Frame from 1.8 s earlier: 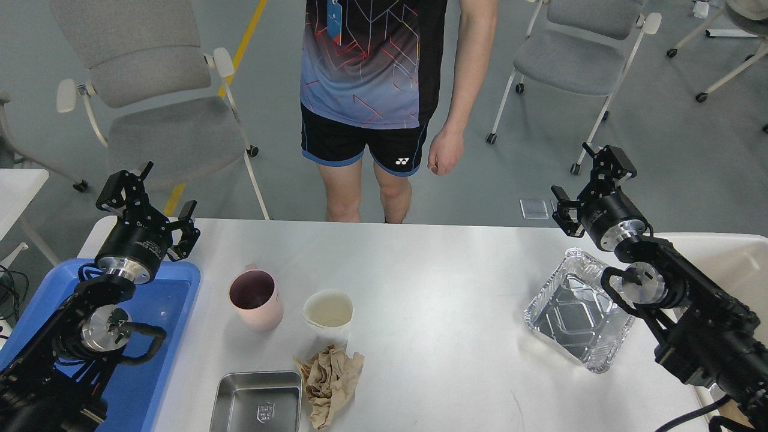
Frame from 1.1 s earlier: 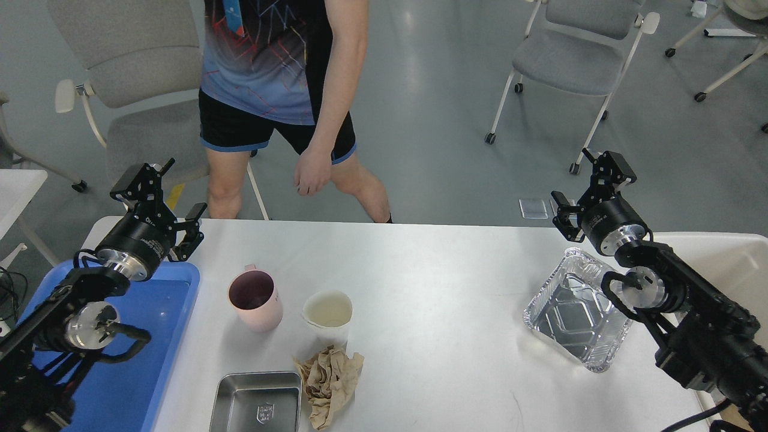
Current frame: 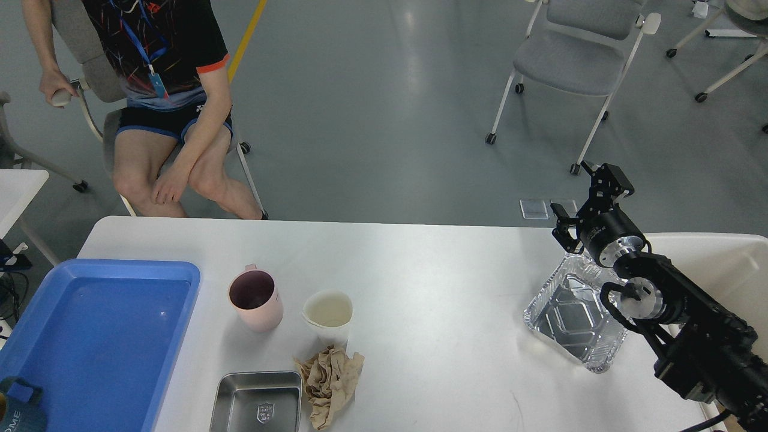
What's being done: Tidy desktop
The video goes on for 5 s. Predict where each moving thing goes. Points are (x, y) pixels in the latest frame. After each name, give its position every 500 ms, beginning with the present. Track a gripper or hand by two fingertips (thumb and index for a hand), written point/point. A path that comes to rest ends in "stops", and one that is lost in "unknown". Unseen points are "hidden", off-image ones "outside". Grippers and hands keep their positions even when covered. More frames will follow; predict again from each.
pink mug: (256, 300) (256, 300) (257, 300) (266, 299) (273, 298) (193, 270) (129, 284) (111, 342) (94, 400) (85, 410) (78, 415)
human hand on the left: (73, 92)/(55, 103) (58, 85)/(43, 99) (42, 78)/(31, 94) (33, 75)/(23, 91) (36, 76)/(25, 93) (78, 111)/(68, 125) (90, 125)/(79, 137) (67, 110)/(50, 122) (43, 95)/(21, 108) (54, 100)/(33, 117) (66, 104)/(48, 119)
human hand on the right: (155, 191)/(157, 203) (129, 164)/(131, 176) (104, 136)/(105, 150) (86, 94)/(84, 108) (79, 77)/(76, 91) (104, 62)/(101, 77) (124, 52)/(122, 68) (127, 58)/(126, 77) (131, 64)/(130, 86) stops
robot's left gripper: (25, 263)/outside (185, 285)/(143, 309) (238, 282)/(204, 302) (255, 294)/(244, 301) (247, 306)/(247, 306) (189, 263)/(189, 263) (56, 258)/(56, 258) (44, 389)/(43, 390) (57, 428)/outside (72, 391)/(15, 430) (45, 300)/outside
robot's right gripper: (582, 159)/(554, 198) (581, 172)/(554, 210) (586, 181)/(559, 219) (590, 184)/(564, 222) (592, 187)/(566, 225) (591, 187)/(565, 225) stops

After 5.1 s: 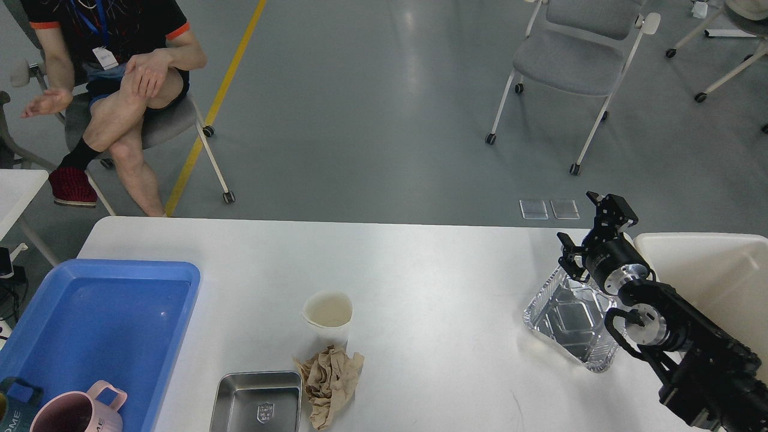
stainless steel tray: (257, 406) (257, 406) (257, 406) (257, 406) (248, 397) (177, 312) (122, 239) (91, 263) (91, 300) (100, 308) (100, 308)
human hand on the left: (43, 97)/(23, 113) (96, 113)/(86, 125) (84, 113)/(73, 125) (74, 97)/(57, 111) (94, 137)/(85, 151) (83, 133)/(75, 145) (74, 123)/(66, 134) (82, 115)/(75, 124) outside outside outside
human hand on the right: (127, 65)/(126, 88) (121, 61)/(120, 84) (113, 62)/(114, 84) (116, 63)/(116, 85) (119, 63)/(119, 83) (154, 103)/(155, 117) (158, 123)/(160, 134) (154, 121)/(156, 131) (156, 114)/(161, 124) (162, 113)/(168, 123) (164, 115)/(171, 125)
robot's left gripper: (23, 276)/outside (163, 338)/(114, 362) (240, 386)/(197, 407) (236, 396)/(225, 400) (216, 415)/(216, 415) (147, 361)/(147, 361) (100, 242)/(100, 242) (48, 276)/(48, 276) (69, 348)/(69, 348) (83, 336)/(72, 355) (91, 321)/(66, 368)
robot's right gripper: (588, 190)/(561, 227) (586, 191)/(559, 228) (585, 196)/(559, 233) (589, 203)/(564, 239) (590, 203)/(564, 240) (589, 202)/(563, 239) (584, 201)/(558, 238) (583, 204)/(558, 241) (584, 210)/(559, 246) stops

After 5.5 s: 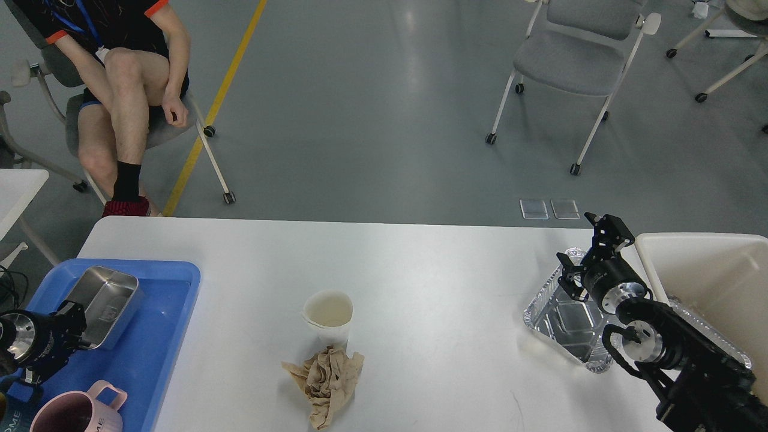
human hand on the left: outside outside (125, 130)/(124, 140) (126, 126)/(126, 136) (125, 124)/(125, 134) (127, 124)/(129, 134) (123, 122)/(125, 133) (128, 122)/(129, 134) (134, 126)/(136, 140) (139, 132)/(146, 146) (145, 139)/(150, 153)
human hand on the right: (167, 116)/(174, 126) (166, 117)/(173, 127) (163, 118)/(166, 128) (165, 121)/(165, 131) (169, 130)/(170, 140) (196, 131)/(205, 140) (204, 128)/(214, 138) (187, 125)/(195, 134) (181, 135)/(188, 145) (194, 152)/(206, 169) (214, 182)/(229, 199)
robot's left gripper: (91, 322)/(65, 371) (90, 322)/(65, 371) (90, 322)/(64, 371) (113, 280)/(100, 329) (181, 194)/(200, 238) (158, 163)/(193, 200) (194, 174)/(228, 212) (211, 184)/(244, 220) (210, 188)/(243, 223) (208, 195)/(240, 231) (209, 200)/(240, 235)
robot's right gripper: (586, 211)/(560, 248) (585, 211)/(560, 247) (585, 210)/(560, 247) (583, 211)/(558, 247) (583, 209)/(557, 245) (577, 205)/(553, 243) (610, 189)/(599, 232) (658, 267)/(687, 312) (716, 289)/(759, 335) (644, 295)/(678, 336) (539, 314)/(554, 364)

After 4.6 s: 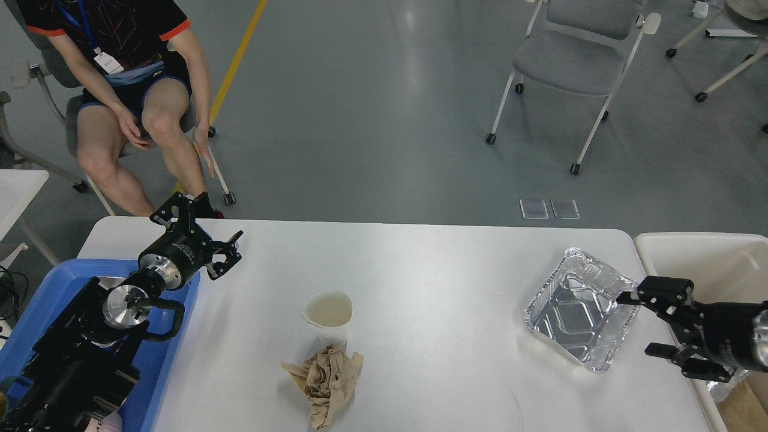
aluminium foil tray: (582, 310) (582, 310) (582, 306) (577, 288) (548, 270) (498, 248) (443, 251) (425, 265) (415, 278) stops
human hand on the left: (140, 133)/(149, 148) (147, 140)/(151, 155) (155, 143)/(156, 155) (161, 145)/(162, 156) (155, 145)/(157, 157) (149, 140)/(151, 152) (159, 145)/(160, 157) (162, 143)/(163, 154) (167, 139)/(167, 150) stops
human hand on the right: (198, 156)/(211, 175) (219, 190)/(235, 207) (222, 195)/(234, 202) (236, 190)/(245, 198) (256, 182)/(265, 190) (236, 187)/(245, 195) (205, 170)/(212, 179) (203, 140)/(211, 148) (194, 114)/(202, 120) (156, 118)/(160, 126) (121, 121)/(122, 131)
robot's left gripper: (208, 196)/(240, 232) (208, 201)/(239, 237) (205, 207)/(236, 242) (204, 211)/(235, 246) (204, 211)/(235, 246) (205, 214)/(236, 249) (202, 223)/(232, 257) (226, 234)/(249, 272) (235, 224)/(237, 266) (168, 235)/(137, 271) (193, 264)/(155, 293)
robot's right gripper: (618, 295)/(645, 341) (531, 313)/(542, 363) (556, 332)/(562, 358) (563, 334)/(563, 334) (574, 314)/(574, 314) (543, 259)/(543, 259) (495, 269)/(495, 269) (478, 287)/(478, 287) (470, 295)/(470, 295) stops

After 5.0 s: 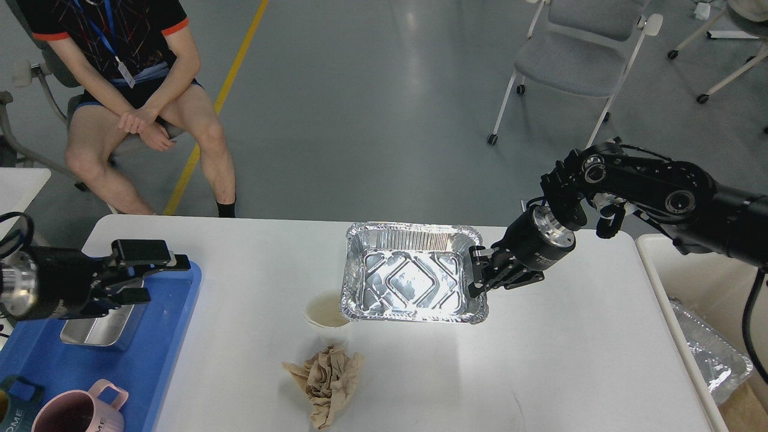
white paper cup: (329, 320) (329, 320) (329, 319) (315, 314) (265, 256) (207, 185) (233, 136) (386, 221) (399, 260) (400, 282) (404, 293)
human hand on the left: (169, 136)/(170, 148) (168, 137)/(169, 149) (175, 137)/(176, 148) (176, 138)/(178, 149) outside outside outside (190, 160)/(191, 172) (189, 158)/(190, 173) stops
human hand on the right: (121, 121)/(122, 131) (115, 123)/(116, 132) (110, 129)/(112, 140) (104, 126)/(107, 136) outside outside (116, 119)/(119, 128) stops
robot's left gripper: (170, 253)/(133, 285) (308, 294)/(273, 315) (318, 302)/(290, 317) (309, 316)/(309, 316) (267, 286)/(267, 286) (193, 177)/(193, 177) (189, 143)/(189, 143) (378, 212)/(375, 213) (398, 235)/(360, 253) (355, 217)/(315, 229) (203, 212)/(163, 234)

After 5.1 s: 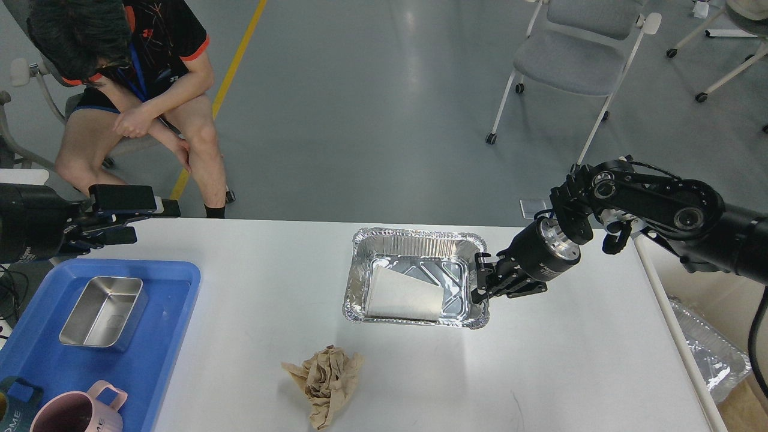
aluminium foil tray: (416, 278) (416, 281) (416, 283) (415, 286) (415, 287) (415, 287) (415, 288) (413, 289) (410, 292) stops
white paper cup: (404, 295) (404, 297) (403, 300) (403, 303) (403, 304) (404, 304) (404, 305) (402, 306) (399, 309) stops
crumpled brown paper: (328, 384) (328, 384) (328, 384) (333, 387) (329, 379) (266, 281) (202, 184) (251, 193) (353, 241) (431, 278) (434, 276)
human hand on the left: (188, 152)/(191, 170) (188, 150)/(191, 168) (188, 147)/(192, 166) (191, 148)/(198, 167) (191, 152)/(196, 173) outside outside outside outside (143, 131)/(148, 143) (138, 129)/(150, 141)
human hand on the right: (116, 125)/(119, 134) (117, 126)/(119, 136) (117, 127)/(120, 137) (120, 128)/(122, 138) (120, 128)/(122, 138) (125, 124)/(128, 134) (131, 121)/(133, 130) (147, 121)/(151, 132) (173, 126)/(179, 137) (193, 129)/(202, 141) (199, 129)/(210, 141)
robot's left gripper: (184, 208)/(144, 232) (275, 301)/(238, 325) (317, 350)/(279, 370) (333, 366)/(307, 381) (336, 381)/(336, 381) (248, 331)/(248, 331) (198, 180)/(198, 180) (258, 179)/(258, 180) (399, 225)/(397, 226) (437, 254)/(403, 275) (426, 248)/(396, 278)

